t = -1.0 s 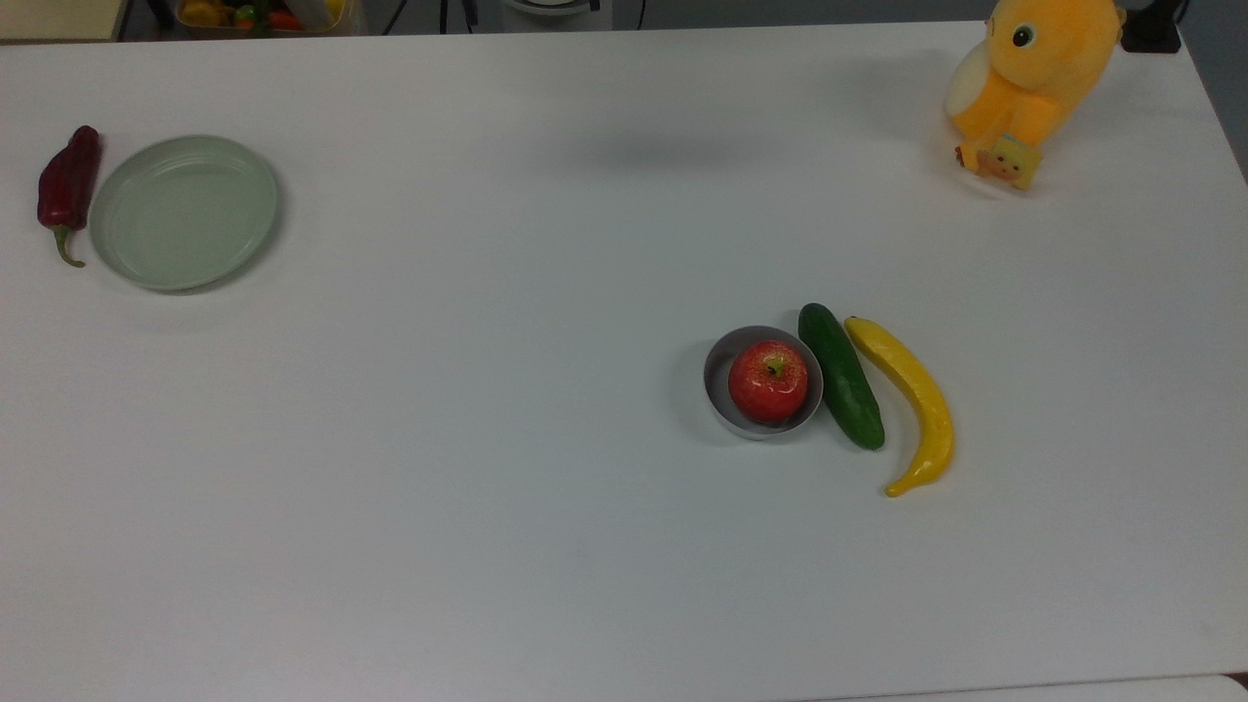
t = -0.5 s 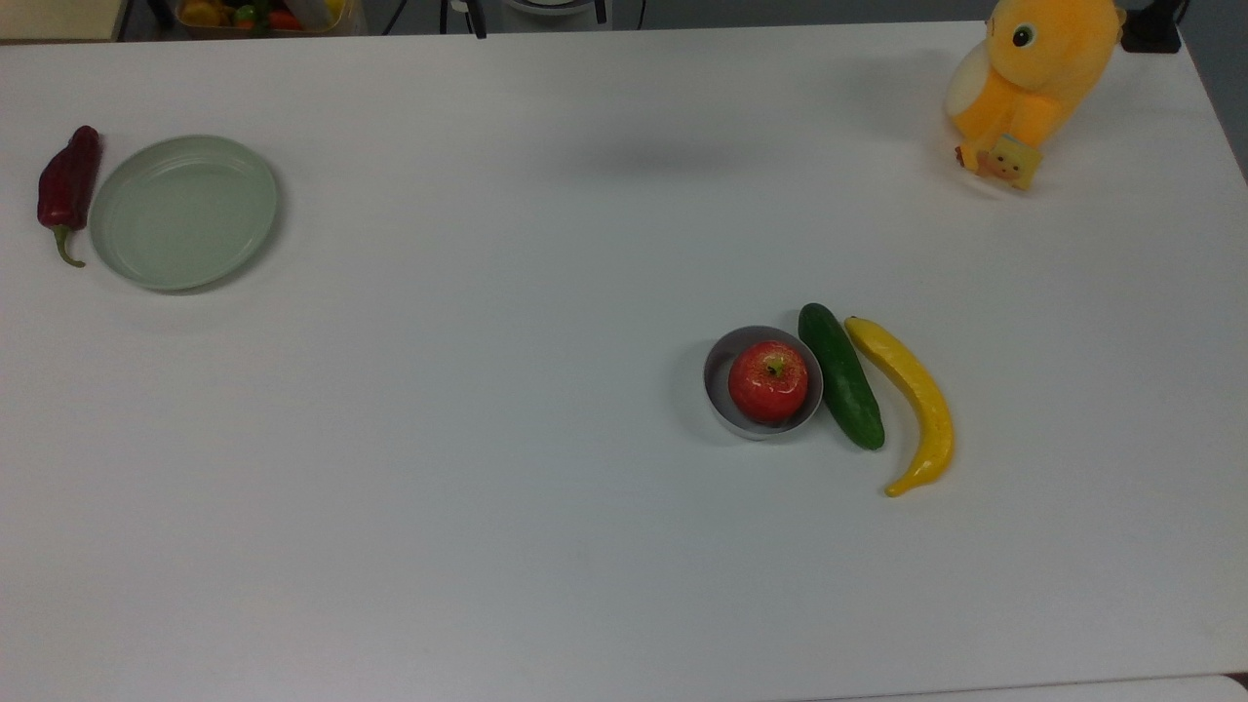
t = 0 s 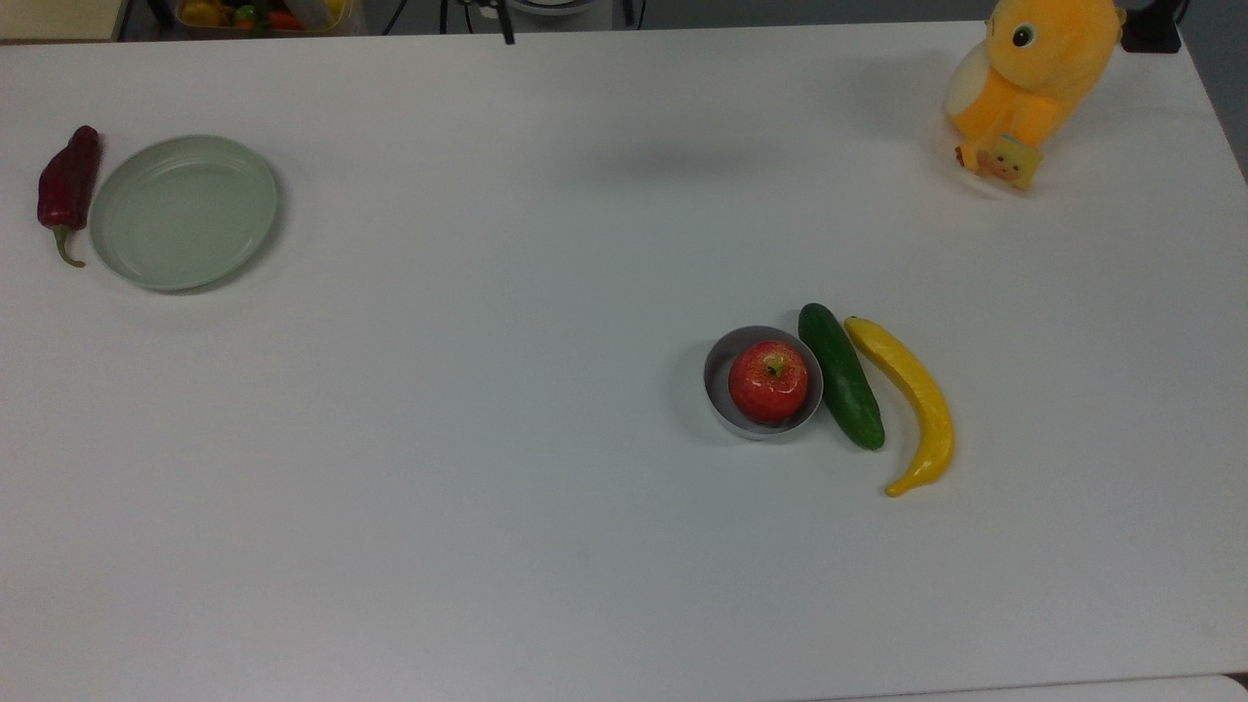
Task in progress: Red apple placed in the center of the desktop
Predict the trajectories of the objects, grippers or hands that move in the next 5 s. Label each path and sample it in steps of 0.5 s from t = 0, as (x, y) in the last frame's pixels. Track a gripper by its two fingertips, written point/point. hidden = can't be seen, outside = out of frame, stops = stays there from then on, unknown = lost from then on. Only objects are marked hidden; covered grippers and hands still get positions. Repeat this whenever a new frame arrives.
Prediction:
red apple: (768, 382) (768, 382) (768, 382) (768, 382) (768, 382) (768, 382) (773, 357) (763, 272) (666, 163) (532, 102) (510, 157)
black two-finger gripper: (509, 43)/(630, 25) (611, 117)/(728, 85) (702, 242)/(812, 209) (719, 329)/(821, 298) (725, 373)/(817, 338) (729, 390)/(814, 356) (738, 369)/(815, 340) (723, 285)/(809, 262) (624, 172)/(711, 162) (492, 112)/(573, 110) (474, 165)/(548, 162)

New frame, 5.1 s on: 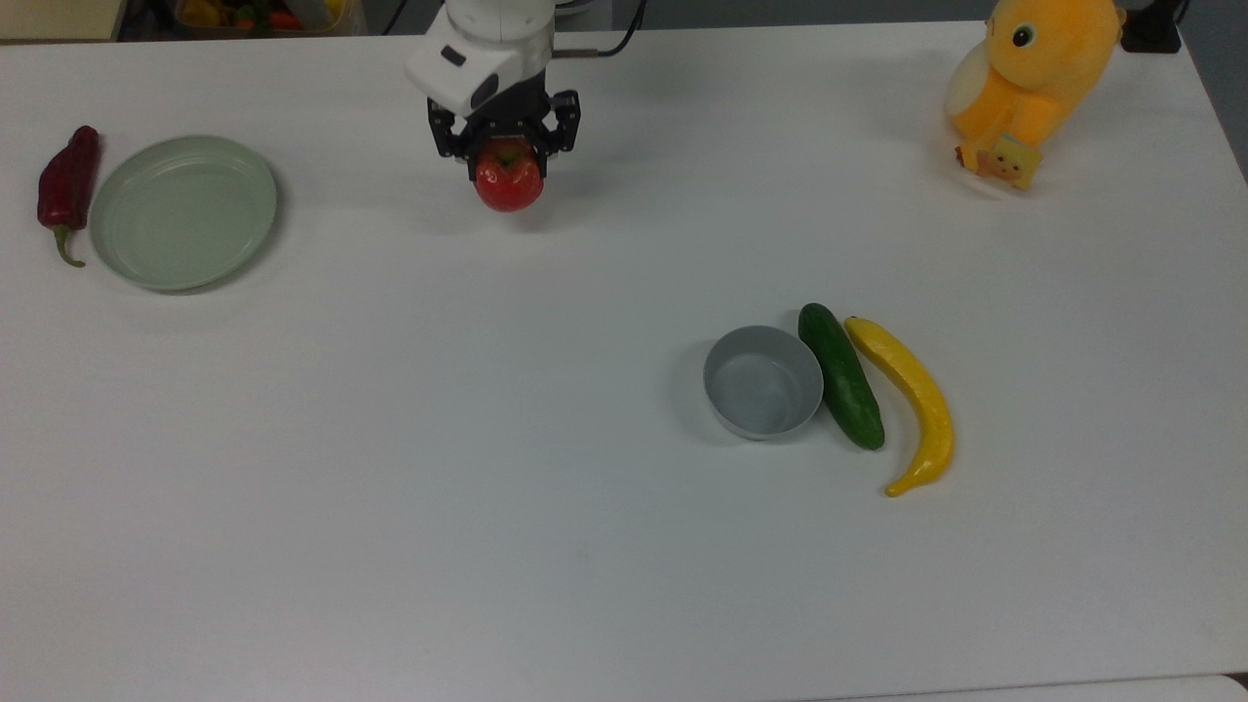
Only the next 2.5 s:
red apple: (507, 174) (496, 209) (486, 203) stops
black two-finger gripper: (472, 181)/(544, 177) (461, 216)/(534, 212) (439, 201)/(532, 201) (431, 170)/(532, 177) outside outside

